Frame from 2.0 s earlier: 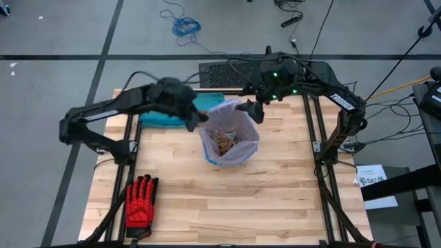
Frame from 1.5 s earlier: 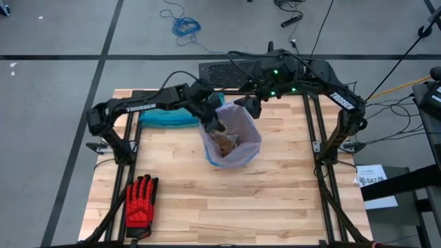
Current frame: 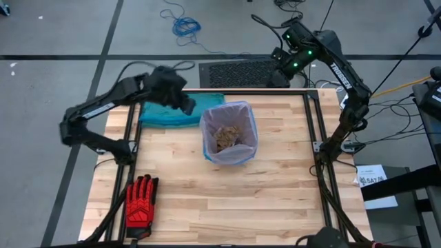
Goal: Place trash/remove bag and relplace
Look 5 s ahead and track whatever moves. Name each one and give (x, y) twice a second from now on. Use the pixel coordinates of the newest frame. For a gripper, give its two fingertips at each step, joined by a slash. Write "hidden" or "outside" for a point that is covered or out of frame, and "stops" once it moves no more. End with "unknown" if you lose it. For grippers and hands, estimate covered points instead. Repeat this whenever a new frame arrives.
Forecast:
purple trash bag with blue drawstring: (229, 134) (229, 134) (229, 134) (229, 134) (229, 134) (229, 134) (229, 134) (229, 134) (228, 133) (226, 126) (220, 119)
robot's left gripper: (195, 105)/(195, 105) (197, 141)/(197, 141) (201, 156)/(201, 156) (203, 155)/(205, 151) (206, 156)/(208, 153) (207, 154)/(207, 154) (208, 154)/(208, 154) (208, 154)/(208, 154) (208, 152)/(208, 152) (201, 140)/(201, 140) (189, 119)/(189, 119)
robot's right gripper: (266, 86)/(266, 86) (265, 82)/(265, 82) (266, 76)/(266, 76) (266, 76)/(266, 76) (261, 95)/(261, 95) (258, 101)/(258, 101) (252, 108)/(254, 105) (247, 109)/(248, 107) (246, 109)/(246, 108) (252, 99)/(252, 99) (244, 94)/(244, 94)

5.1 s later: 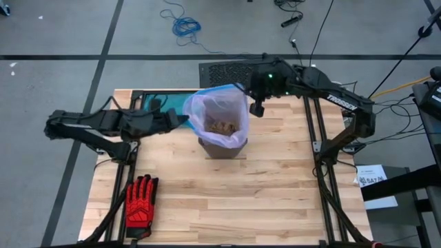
robot's left gripper: (189, 116)/(189, 116) (193, 118)/(193, 118) (193, 120)/(193, 120) (194, 120)/(194, 120) (193, 117)/(193, 117) (190, 106)/(190, 106) (193, 105)/(193, 105) (199, 100)/(199, 100) (194, 105)/(194, 105) (193, 106)/(193, 106) (193, 102)/(193, 102)
robot's right gripper: (243, 92)/(243, 92) (239, 97)/(240, 95) (256, 84)/(259, 81) (249, 98)/(250, 98) (243, 87)/(243, 87) (240, 79)/(240, 79) (235, 97)/(235, 97) (236, 96)/(236, 96) (231, 100)/(231, 100) (221, 97)/(221, 92) (203, 118)/(203, 109)

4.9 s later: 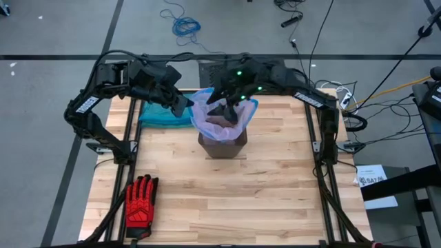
robot's left gripper: (193, 103)/(193, 103) (194, 98)/(194, 98) (192, 96)/(192, 96) (190, 98)/(191, 99) (191, 90)/(193, 92) (196, 95)/(198, 98) (194, 92)/(194, 92) (188, 85)/(188, 85) (180, 75)/(180, 75) stops
robot's right gripper: (208, 114)/(207, 104) (194, 107)/(194, 107) (192, 109)/(192, 109) (197, 105)/(197, 105) (196, 105)/(196, 105) (197, 104)/(197, 104) (198, 103)/(198, 103) (198, 109)/(198, 109) (198, 111)/(198, 111) (199, 112)/(199, 111) (202, 113)/(202, 106)

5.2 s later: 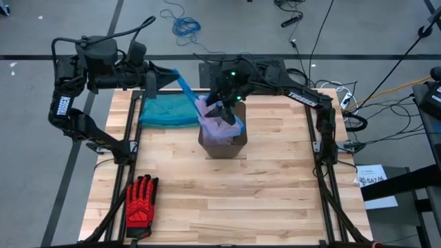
purple trash bag with blue drawstring: (218, 119) (218, 119) (218, 118) (217, 118) (216, 117) (212, 118) stops
robot's left gripper: (176, 73)/(179, 76) (174, 67)/(177, 71) (167, 63)/(171, 66) (163, 62)/(166, 65) (163, 62)/(167, 66) (173, 68)/(175, 74) (192, 78)/(194, 84) (212, 86)/(213, 92) (214, 86)/(216, 92) (215, 84)/(218, 90) (217, 90)/(217, 90)
robot's right gripper: (205, 115)/(205, 106) (225, 107)/(225, 98) (245, 118)/(247, 112) (244, 134)/(245, 129) (240, 129)/(240, 129) (231, 102)/(231, 102) (223, 91)/(223, 91) (220, 86)/(220, 86) stops

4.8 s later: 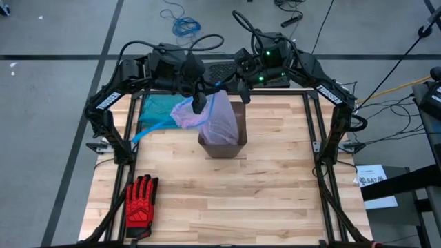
robot's left gripper: (217, 88)/(218, 89) (216, 89)/(216, 89) (204, 80)/(204, 80) (202, 78)/(202, 78) (182, 62)/(182, 62) (173, 58)/(173, 58) (159, 49)/(159, 49) (158, 48)/(158, 48) (160, 52)/(160, 52) (162, 57)/(162, 57) (161, 57)/(161, 57)
robot's right gripper: (218, 87)/(218, 87) (220, 86)/(220, 83) (224, 94)/(226, 83) (201, 108)/(201, 105) (199, 109)/(199, 109) (201, 115)/(201, 115) (202, 117)/(202, 117) (210, 112)/(211, 107) (208, 100)/(208, 84) (201, 110)/(195, 100) (186, 134)/(184, 120)

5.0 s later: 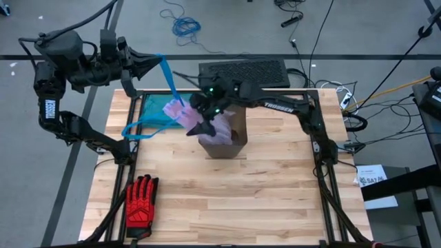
purple trash bag with blue drawstring: (203, 121) (203, 114) (210, 98) (236, 69) (268, 62) (286, 71) (287, 86) (287, 95) (283, 100) (279, 107) (277, 107)
robot's left gripper: (161, 57)/(161, 57) (161, 56)/(161, 56) (153, 34)/(155, 40) (122, 11)/(125, 21) (126, 15)/(129, 17) (130, 22)/(130, 22) (131, 24)/(131, 24) (133, 24)/(134, 24) (138, 25)/(138, 25) (138, 26)/(138, 26) (141, 32)/(141, 32)
robot's right gripper: (186, 134)/(184, 120) (179, 125)/(179, 124) (189, 96)/(189, 96) (211, 58)/(211, 58) (267, 36)/(267, 36) (278, 50)/(278, 50) (283, 71)/(283, 71) (291, 77)/(291, 77) (289, 91)/(289, 91) (285, 103)/(285, 103) (279, 102)/(281, 101)

